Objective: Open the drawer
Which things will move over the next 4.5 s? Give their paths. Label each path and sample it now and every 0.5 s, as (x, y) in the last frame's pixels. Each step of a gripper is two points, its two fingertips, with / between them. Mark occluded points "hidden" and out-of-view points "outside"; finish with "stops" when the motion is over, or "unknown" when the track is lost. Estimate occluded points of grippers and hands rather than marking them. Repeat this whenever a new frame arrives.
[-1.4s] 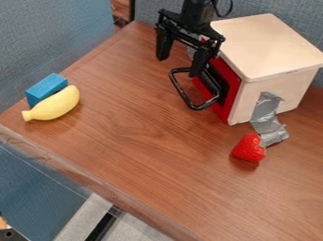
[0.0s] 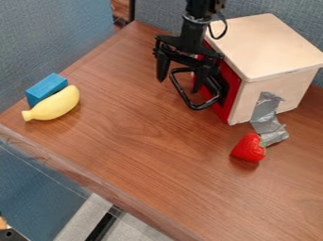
wooden drawer with red front and black handle: (238, 78) (238, 78) (238, 78) (238, 78) (238, 78) (225, 81) (211, 84) (199, 87) (189, 90) (186, 90)
black robot gripper: (160, 82)/(194, 93) (164, 86)/(194, 94) (167, 90)/(194, 94) (168, 90)/(186, 92) (169, 90)/(184, 91) (153, 89)/(169, 90) (138, 88)/(153, 89) (125, 90)/(140, 92) (114, 93)/(130, 95) (110, 93)/(126, 95)

